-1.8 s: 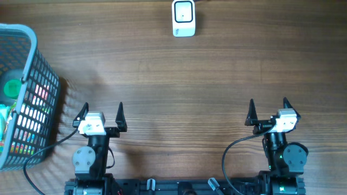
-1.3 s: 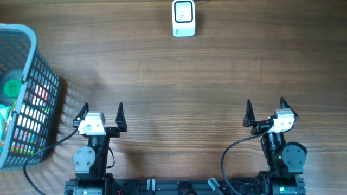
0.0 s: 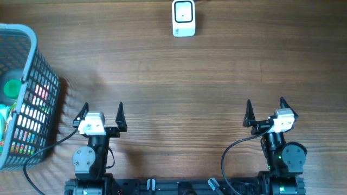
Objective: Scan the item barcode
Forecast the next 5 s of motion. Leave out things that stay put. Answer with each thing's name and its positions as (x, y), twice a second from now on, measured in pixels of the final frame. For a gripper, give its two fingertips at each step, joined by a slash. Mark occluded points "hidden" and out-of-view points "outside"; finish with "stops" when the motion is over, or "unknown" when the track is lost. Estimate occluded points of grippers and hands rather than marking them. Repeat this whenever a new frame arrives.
robot's left gripper: (90, 104)/(119, 104) (90, 104)/(119, 104) (90, 104)/(119, 104) (90, 103)/(120, 104) (96, 101)/(124, 103) (83, 76)/(115, 72) (60, 76)/(91, 60) outside outside (6, 128)/(20, 101) (11, 128)/(24, 102)

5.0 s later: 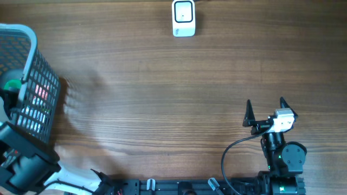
white packet: (28, 118) (28, 118) (28, 118) (10, 103) (3, 80) (78, 61) (110, 74) (143, 86) (176, 99) stops
robot's left gripper: (11, 128)/(24, 102) (17, 128)/(30, 104) (25, 125)/(31, 113) outside outside (68, 56)/(78, 41) (155, 85)/(166, 74) (175, 104)/(182, 82) (135, 75)/(151, 50) outside outside/(12, 73)

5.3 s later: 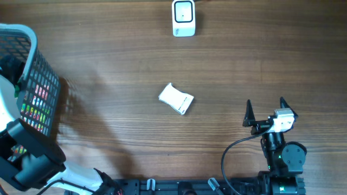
jar with green lid: (14, 88) hidden hidden hidden hidden (75, 67) (137, 89) (145, 101) (147, 108) stops
robot's left gripper: outside/(15, 66) outside/(15, 66) (8, 95)/(23, 73) (12, 96)/(21, 83) outside (75, 62)/(86, 48) (134, 89)/(150, 82) (134, 100)/(146, 90) (128, 112)/(148, 96) (42, 72)/(65, 40) outside

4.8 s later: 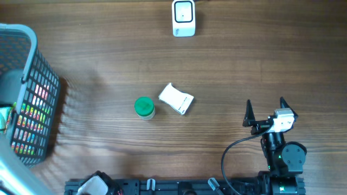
small red and white pack: (40, 95) (40, 95) (40, 95) (40, 95) (31, 90) (9, 70) (30, 36) (143, 27) (195, 51) (222, 84) (215, 91)
robot's left gripper: outside (7, 100)/(13, 71) (33, 103)/(42, 78) (41, 107)/(49, 84) (44, 106)/(49, 93) outside (33, 40)/(41, 22) (142, 33)/(157, 25) (191, 50)/(206, 47) (217, 85)/(232, 86) (206, 90)/(231, 91)

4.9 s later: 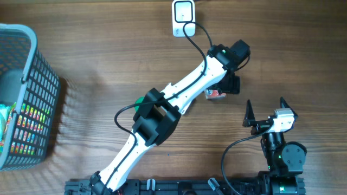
green Haribo candy bag: (23, 128) (23, 128) (23, 128) (23, 128) (24, 128) (26, 128) (26, 128) (26, 128) (26, 128) (26, 128) (11, 106)
robot's left gripper: (208, 91)/(234, 92) (177, 48)/(209, 43) (60, 48)/(91, 26) outside (0, 109)/(10, 76) (17, 118)/(26, 88) (17, 117)/(25, 87) (10, 115)/(18, 85) outside (26, 146)/(32, 120) (18, 126)/(18, 126)

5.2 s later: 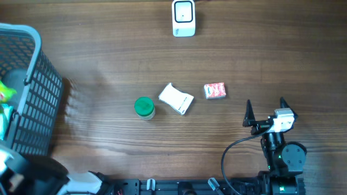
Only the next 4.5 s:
small red and white pack: (215, 91) (215, 91) (215, 91) hidden hidden hidden (215, 73) stops
green Haribo candy bag: (2, 92) (80, 43) (206, 74) (215, 95) (218, 100) (218, 95) (218, 92) stops
robot's left gripper: outside (78, 45)/(78, 45) (202, 70)/(202, 70) (219, 101)/(219, 101) (216, 98)/(216, 98) (193, 81)/(220, 82) (44, 52)/(70, 27) outside outside (8, 134)/outside

